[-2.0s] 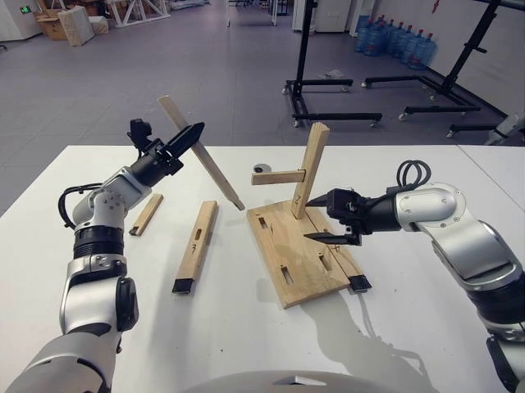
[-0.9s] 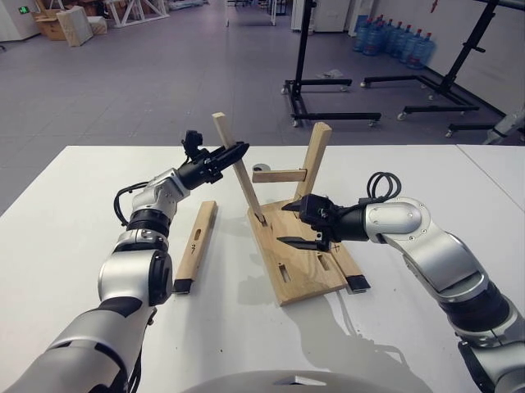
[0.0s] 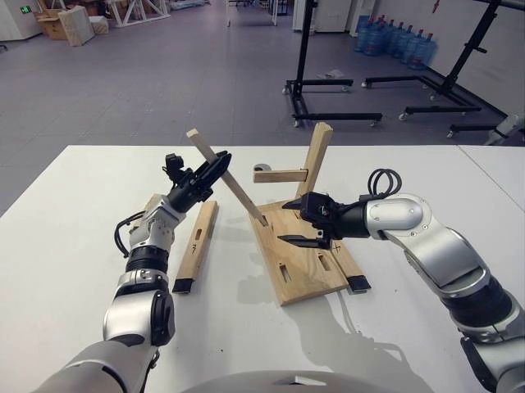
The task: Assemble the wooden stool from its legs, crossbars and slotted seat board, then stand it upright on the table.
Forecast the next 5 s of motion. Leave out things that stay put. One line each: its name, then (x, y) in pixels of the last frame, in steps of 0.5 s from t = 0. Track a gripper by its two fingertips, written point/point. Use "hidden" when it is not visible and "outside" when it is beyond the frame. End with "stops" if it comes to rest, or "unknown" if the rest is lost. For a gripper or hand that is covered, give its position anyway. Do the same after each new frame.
left gripper: (231, 154)/(226, 151) (237, 158)/(231, 155) (242, 160)/(236, 156) (243, 160)/(237, 156) (244, 161)/(238, 156) (241, 161)/(235, 157) (245, 165)/(239, 160) (246, 165)/(240, 160) (243, 161)/(237, 156) stops
right gripper: (277, 237)/(281, 207) (275, 237)/(279, 208) (271, 241)/(275, 210) (286, 248)/(286, 219) (301, 256)/(297, 228) (307, 259)/(302, 232) stops

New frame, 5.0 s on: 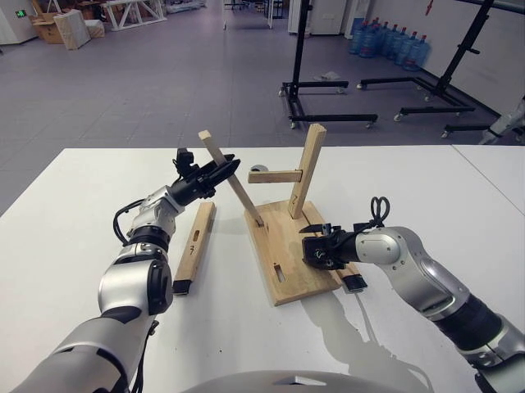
wooden stool leg: (233, 179) (232, 179) (232, 179) (233, 182) (223, 165) (221, 175) (223, 182) (224, 181) (223, 181) (232, 183) (238, 183)
wooden leg marked 2: (307, 171) (307, 172) (308, 173) (315, 177) (315, 177) (315, 177) (310, 175) (291, 166) (293, 166) (296, 167) (299, 167)
left gripper: (240, 160)/(235, 155) (240, 161)/(235, 155) (241, 161)/(235, 155) (243, 166)/(238, 159) (234, 150)/(230, 141) (232, 160)/(227, 150) (233, 166)/(229, 157) (234, 165)/(229, 156) (232, 165)/(226, 157) (243, 169)/(237, 160) (252, 171)/(244, 162)
right gripper: (303, 259)/(299, 233) (300, 261)/(296, 234) (299, 262)/(294, 234) (301, 269)/(294, 241) (287, 245)/(289, 217) (262, 282)/(262, 250) (251, 304)/(247, 271) (271, 285)/(267, 254) (244, 231)/(249, 199) (251, 213)/(259, 184) (255, 191)/(267, 163)

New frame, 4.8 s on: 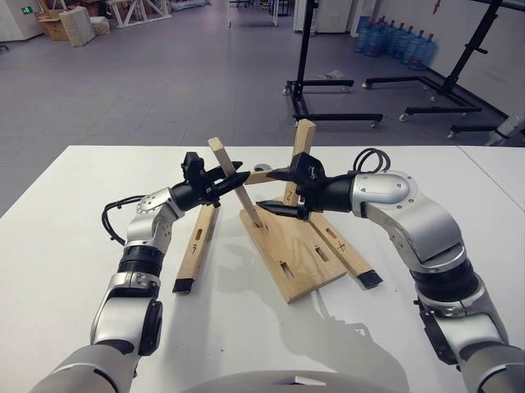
wooden stool leg: (237, 183) (241, 183) (244, 183) (246, 184) (251, 186) (258, 183) (262, 183) (265, 188) stops
slotted wooden seat board: (292, 248) (296, 249) (299, 250) (299, 250) (302, 251) (310, 248) (314, 250) (313, 257) stops
wooden leg marked 2: (298, 167) (300, 167) (302, 168) (303, 168) (306, 170) (312, 166) (320, 168) (326, 174) stops
short wooden crossbar: (269, 176) (271, 177) (273, 178) (274, 180) (278, 183) (283, 180) (290, 181) (295, 187) stops
wooden leg marked 4: (338, 243) (339, 243) (340, 242) (340, 242) (341, 244) (346, 243) stops
left gripper: (250, 172)/(243, 162) (254, 170)/(246, 161) (257, 168)/(249, 161) (260, 170)/(252, 163) (266, 174)/(258, 166) (272, 169)/(264, 163) (279, 173)/(268, 163) (272, 178)/(255, 163) (208, 150)/(185, 145) (161, 146)/(133, 158) (152, 167)/(120, 176)
right gripper: (255, 203)/(266, 175) (256, 174)/(268, 145) (256, 151)/(269, 122) (256, 166)/(265, 139) (266, 179)/(272, 151) (270, 178)/(278, 150) (267, 162)/(279, 135) (267, 150)/(282, 123) (285, 152)/(300, 125) (276, 122)/(297, 92) (274, 161)/(291, 136)

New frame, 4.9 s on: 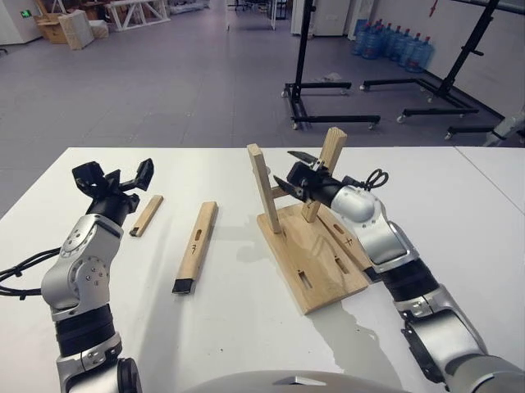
short wooden crossbar: (146, 214) (146, 214) (146, 214) (146, 214) (146, 214) (171, 148) (212, 38) (230, 52) (235, 57) (240, 54) (335, 56)
left gripper: (151, 159)/(120, 170) (155, 197)/(122, 201) (157, 220)/(126, 219) (157, 218)/(134, 217) (152, 217)/(137, 215) (177, 154)/(161, 151) (218, 50)/(199, 43) (233, 71)/(216, 65) (239, 75)/(221, 67) (236, 75)/(216, 66) (163, 22)/(137, 23)
right gripper: (273, 176)/(287, 151) (280, 100)/(306, 73) (282, 56)/(315, 28) (278, 61)/(310, 33) (275, 64)/(307, 36) (257, 53)/(281, 47) (230, 36)/(242, 63) (225, 0)/(235, 28) (219, 20)/(232, 38) (226, 23)/(239, 38) (331, 29)/(342, 32)

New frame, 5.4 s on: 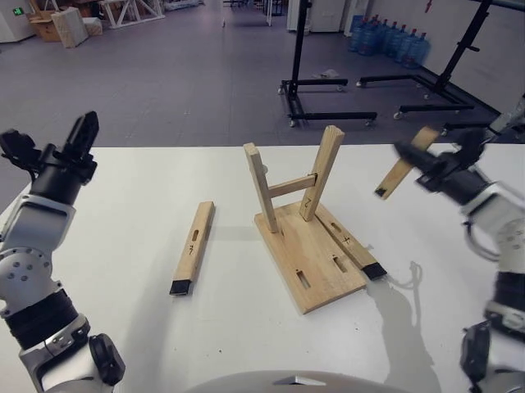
wooden leg marked 4: (346, 238) (347, 238) (353, 237) (353, 237) (353, 237) (353, 240) stops
short wooden crossbar: (406, 163) (352, 208) (358, 201) (358, 203) (357, 205) (359, 210) (358, 214) stops
left gripper: (94, 111)/(84, 115) (131, 137)/(121, 141) (135, 137)/(124, 141) (140, 139)/(129, 143) (146, 140)/(135, 145) (151, 142)/(139, 147) (150, 145)/(139, 149) (151, 145)/(140, 148) (154, 145)/(144, 148) (157, 145)/(147, 149) (160, 146)/(149, 151)
right gripper: (394, 144)/(404, 145) (341, 190)/(350, 189) (349, 181)/(358, 181) (348, 184)/(357, 183) (346, 187)/(356, 185) (342, 207)/(354, 207) (349, 189)/(363, 185) (372, 131)/(391, 130) (379, 113)/(403, 113) (367, 139)/(389, 140) (374, 108)/(398, 116)

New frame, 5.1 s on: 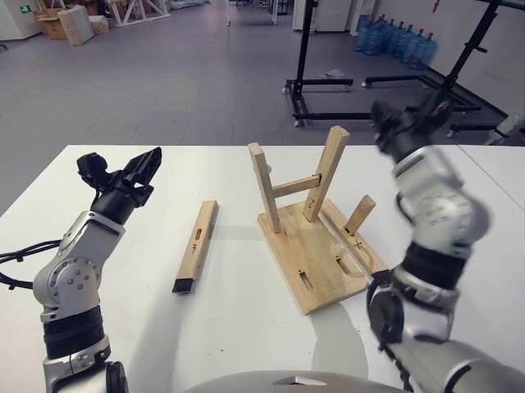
wooden leg marked 4: (355, 242) (353, 242) (353, 242) (357, 241) (364, 239) (336, 97) (306, 116) (275, 134) (250, 150) (247, 156) (243, 161)
short wooden crossbar: (360, 215) (354, 216) (355, 216) (361, 215) (374, 214) (425, 54) (385, 74) (346, 93) (312, 111) (304, 119) (295, 128)
left gripper: (160, 147)/(149, 151) (210, 205)/(195, 205) (214, 204)/(196, 205) (216, 203)/(196, 204) (215, 201)/(196, 203) (217, 136)/(203, 138) (223, 116)/(217, 127) (229, 97)/(231, 116) (234, 84)/(243, 109) (238, 97)/(242, 116) (241, 110)/(241, 123)
right gripper: (376, 102)/(400, 111) (394, 251)/(407, 241) (366, 254)/(383, 244) (354, 256)/(373, 247) (365, 255)/(383, 247) (358, 147)/(377, 136) (330, 164)/(346, 152) (301, 180)/(316, 168) (280, 194)/(292, 181) (291, 197)/(297, 183) (301, 201)/(302, 185)

